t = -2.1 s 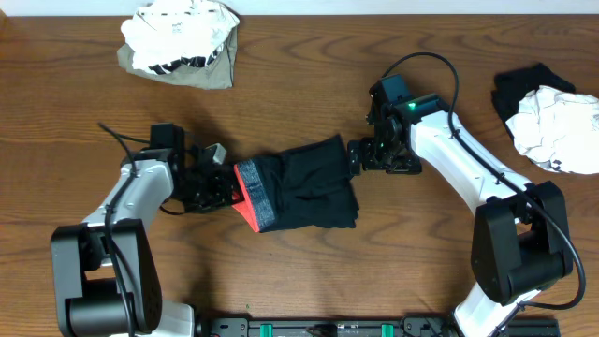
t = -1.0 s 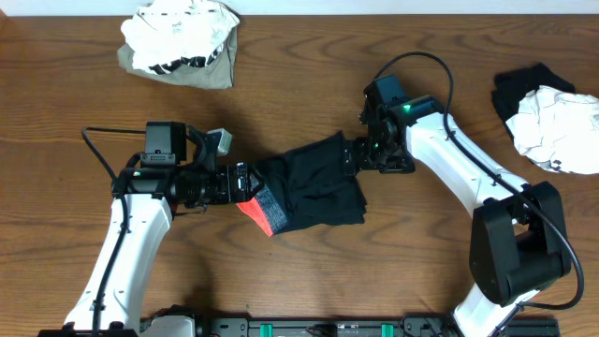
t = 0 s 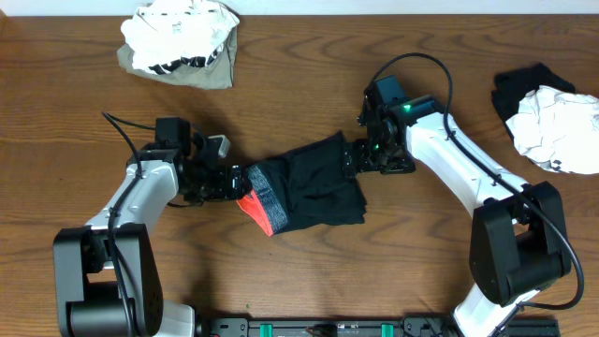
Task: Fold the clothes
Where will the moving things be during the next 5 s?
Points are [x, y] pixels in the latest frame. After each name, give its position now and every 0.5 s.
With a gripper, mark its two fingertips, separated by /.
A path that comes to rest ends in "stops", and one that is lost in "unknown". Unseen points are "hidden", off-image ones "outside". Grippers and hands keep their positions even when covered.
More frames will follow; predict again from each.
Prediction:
black shorts with red-grey waistband: [306, 186] [310, 186] [311, 186] [302, 185] [294, 184] [287, 182] stops
robot's left gripper: [224, 190]/[253, 189] [243, 199]/[262, 195] [250, 201]/[278, 197] [263, 196]/[265, 195] [247, 180]/[249, 179] [245, 171]/[247, 170] [246, 160]/[248, 159] [260, 169]/[264, 167] [275, 184]/[292, 178] [284, 187]/[302, 182] [197, 191]/[227, 177]
robot's right gripper: [344, 171]/[385, 169] [340, 171]/[381, 168] [330, 172]/[371, 168] [331, 173]/[371, 169] [333, 169]/[374, 165] [321, 172]/[360, 168] [306, 184]/[344, 180] [302, 186]/[340, 183] [316, 182]/[357, 183] [356, 137]/[399, 145] [305, 133]/[345, 128]

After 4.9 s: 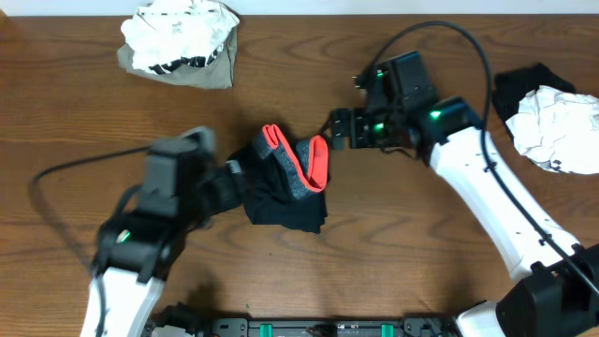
black shorts with red-grey waistband: [284, 182] [284, 182] [284, 182] [289, 183] [298, 186] [307, 189] [322, 203] [341, 226] stops
robot's left gripper: [220, 182]/[248, 172] [171, 217]/[208, 193] [177, 220]/[213, 196] stops
robot's right gripper: [319, 132]/[360, 131] [276, 147]/[312, 138] [261, 154]/[296, 142] [264, 155]/[279, 149] [281, 155]/[281, 155] [305, 159]/[305, 159] [322, 181]/[322, 181] [353, 202]/[363, 200] [342, 184]/[351, 183] [341, 170]/[356, 172] [332, 166]/[347, 173]

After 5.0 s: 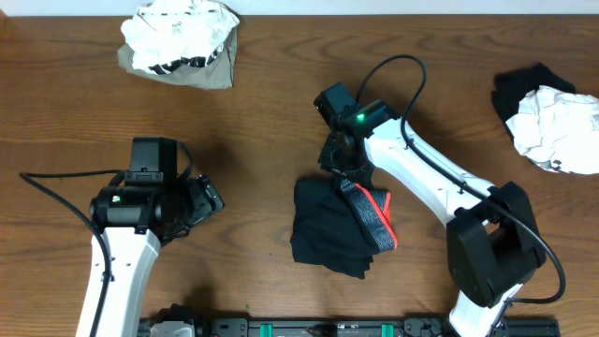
black shorts with red-grey waistband: [341, 226] [341, 226] [343, 227] [345, 229] [346, 229] [346, 227] [346, 227] [346, 227] [346, 227] [361, 237] [361, 237]
robot's right gripper: [332, 166]/[347, 173] [338, 176]/[350, 185] [348, 182]/[348, 182] [368, 195]/[368, 195] [384, 232]/[389, 235] [389, 245]/[393, 248] [350, 179]/[386, 210] [355, 183]/[379, 205] [370, 201]/[370, 201] [386, 231]/[391, 236] [392, 270]/[392, 270]

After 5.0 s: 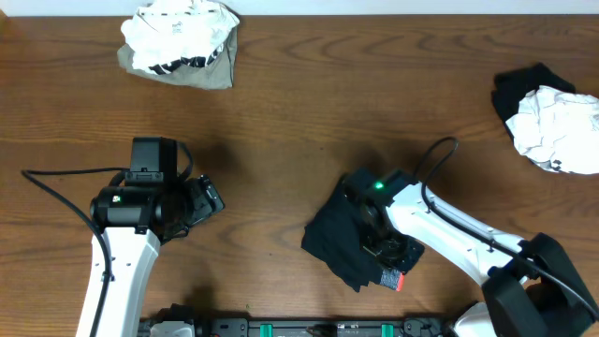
robot's right gripper: [392, 270]/[392, 270] [389, 200]/[400, 207] [390, 194]/[390, 194] [365, 225]/[367, 226] [372, 251]/[372, 251] [384, 221]/[389, 223] [397, 240]/[402, 242] [393, 256]/[396, 258] [404, 234]/[408, 236] [407, 227]/[414, 232] [400, 250]/[400, 250]

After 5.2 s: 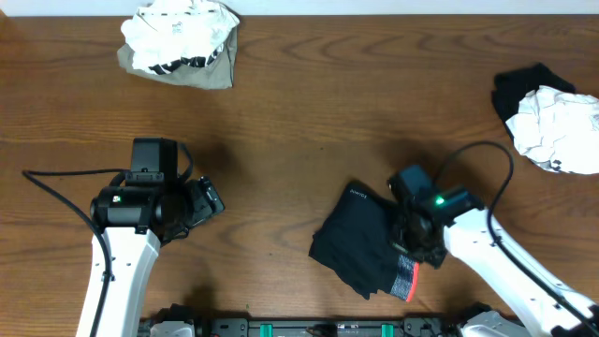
black shorts with red-grey waistband: [369, 243] [369, 243] [369, 243] [369, 243] [369, 243] [369, 243] [370, 243] [344, 218] [302, 176] [279, 154] [282, 152]
robot's left gripper: [178, 222]/[216, 201] [213, 211]/[248, 198] [257, 212]/[286, 208] [302, 210]/[328, 217] [323, 220]/[348, 233] [327, 225]/[352, 238] [331, 229]/[349, 237] [343, 223]/[344, 224] [284, 177]/[286, 176] [228, 176]/[256, 155] [229, 167]/[257, 148]
robot's right gripper: [406, 250]/[408, 251] [373, 208]/[412, 226] [405, 154]/[449, 174] [411, 165]/[457, 182] [411, 167]/[456, 183] [411, 167]/[456, 184] [411, 167]/[456, 184] [411, 171]/[457, 187] [412, 177]/[458, 193] stops

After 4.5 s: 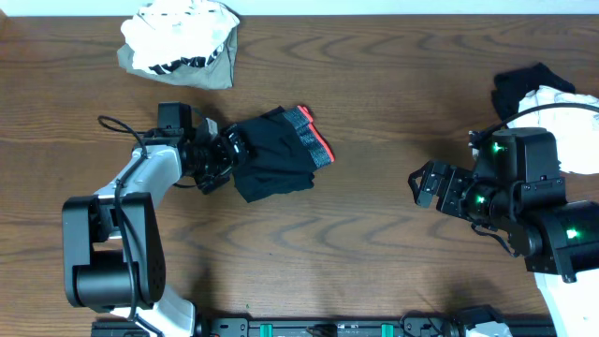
black shorts with red-grey waistband: [279, 154] [282, 152] [288, 151] [294, 150] [282, 126] [242, 68] [201, 9] [193, 15] [174, 20] [170, 22] [169, 22]
robot's left gripper: [228, 176]/[256, 155] [229, 167]/[257, 148] [254, 152]/[278, 136] [271, 152]/[272, 151] [268, 127]/[269, 126] [242, 30]/[244, 30] outside [159, 14]/[162, 12] [102, 38]/[130, 15] [85, 32]/[116, 5] outside

